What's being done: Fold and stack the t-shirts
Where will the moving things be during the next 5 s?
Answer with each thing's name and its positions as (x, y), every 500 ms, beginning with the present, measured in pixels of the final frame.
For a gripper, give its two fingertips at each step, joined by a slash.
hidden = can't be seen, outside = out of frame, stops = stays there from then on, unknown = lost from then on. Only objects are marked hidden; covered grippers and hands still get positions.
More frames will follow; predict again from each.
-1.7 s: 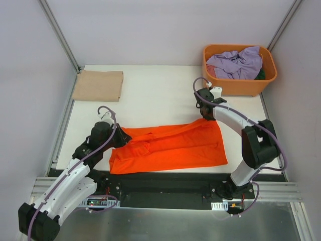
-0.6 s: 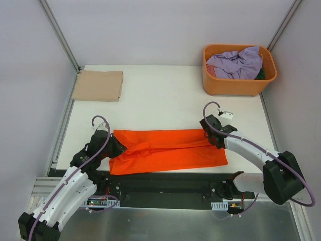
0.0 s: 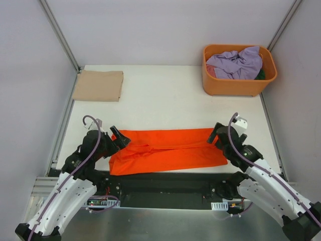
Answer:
orange t-shirt: (168, 150) (168, 150) (168, 150) (167, 150) (166, 145) (166, 131) (168, 119) (167, 116) stops
robot's left gripper: (117, 147)/(130, 140) (129, 143)/(143, 139) (139, 157)/(151, 157) (132, 153)/(147, 149) (130, 143)/(144, 135) (148, 106)/(161, 98) (166, 84)/(174, 74) (163, 82)/(174, 74) (151, 64)/(166, 61) (141, 149)/(156, 147) (146, 158)/(155, 157)
robot's right gripper: (211, 136)/(228, 143) (192, 139)/(207, 141) (191, 140)/(206, 141) (193, 138)/(208, 140) (195, 140)/(211, 143) (180, 148)/(193, 151) (163, 164)/(175, 161) (164, 163)/(176, 157) (177, 155)/(192, 152) (186, 152)/(201, 153) (185, 156)/(199, 158)

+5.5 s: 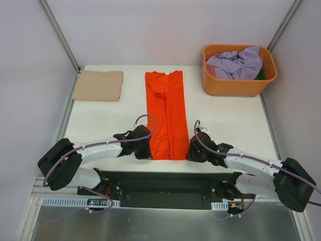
orange t-shirt: (167, 116) (167, 120) (166, 118) (166, 113) (165, 110) (165, 108) stops
robot's left gripper: (152, 158)/(152, 158) (151, 160)/(151, 160) (150, 160)/(150, 160) (149, 131)/(149, 131) (149, 114)/(149, 114) (151, 108)/(151, 108) (146, 106)/(152, 104) (136, 118)/(150, 113) (131, 132)/(145, 126) (133, 134)/(146, 129) (141, 132)/(146, 130)
robot's right gripper: (186, 157)/(191, 158) (187, 164)/(187, 164) (183, 163)/(183, 163) (182, 131)/(182, 131) (178, 113)/(178, 113) (181, 110)/(181, 110) (181, 109)/(186, 109) (167, 115)/(180, 114) (159, 110)/(172, 108) (169, 123)/(180, 115) (174, 141)/(181, 129)

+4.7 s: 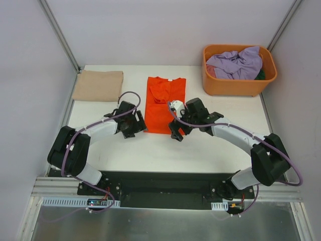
orange t-shirt: (165, 106) (165, 106) (166, 105) (166, 105) (164, 115) (159, 129) (150, 146) (152, 145) (156, 141) (162, 137) (164, 135)
robot's left gripper: (136, 135)/(147, 129) (144, 131)/(147, 130) (147, 129)/(147, 129) (145, 129)/(145, 129) (142, 130)/(142, 130) (124, 131)/(124, 131) (115, 131)/(115, 131) (132, 124)/(132, 124) (151, 114)/(151, 114) (162, 112)/(163, 112) (160, 111)/(175, 109)
robot's right gripper: (172, 136)/(181, 125) (174, 142)/(182, 129) (175, 142)/(181, 131) (179, 137)/(183, 131) (177, 137)/(177, 137) (153, 161)/(153, 161) (147, 167)/(147, 167) (161, 160)/(161, 160) (175, 149)/(175, 149) (185, 145)/(186, 144) (186, 141)/(201, 140)

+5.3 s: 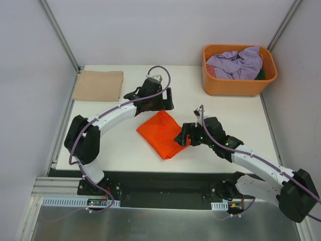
orange t-shirt: (164, 135) (165, 136) (169, 138) (173, 142) (175, 141) (177, 141) (178, 140) (175, 136) (153, 115) (130, 92) (115, 79)
robot's left gripper: (158, 108)/(173, 107) (163, 115)/(178, 115) (157, 123)/(171, 121) (147, 127)/(162, 125) (142, 134)/(158, 131) (148, 138)/(159, 136) (160, 136)/(167, 135) (165, 131)/(165, 131) (138, 105)/(138, 105) (119, 74)/(119, 74) (111, 66)/(111, 66)
robot's right gripper: (174, 139)/(187, 137) (170, 140)/(184, 139) (178, 132)/(191, 132) (175, 138)/(186, 134) (177, 152)/(190, 151) (181, 150)/(194, 149) (189, 148)/(202, 146) (192, 148)/(206, 146) (194, 148)/(209, 144) stops

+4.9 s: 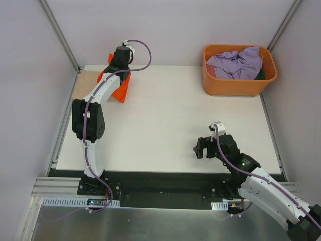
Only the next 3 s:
orange t-shirt: (115, 80) (112, 73) (109, 74) (104, 77) (101, 80) (98, 81) (98, 81)
robot's left gripper: (111, 66)/(111, 66) (109, 60)/(109, 60) (105, 60)/(105, 60) (100, 64)/(100, 64) (88, 64)/(101, 67) (86, 65)/(103, 65) (121, 90)/(137, 89)
robot's right gripper: (194, 148)/(209, 144) (194, 148)/(209, 144) (196, 146)/(211, 143) (197, 145)/(212, 142) (198, 146)/(214, 143) (199, 141)/(216, 139) (200, 140)/(217, 139)

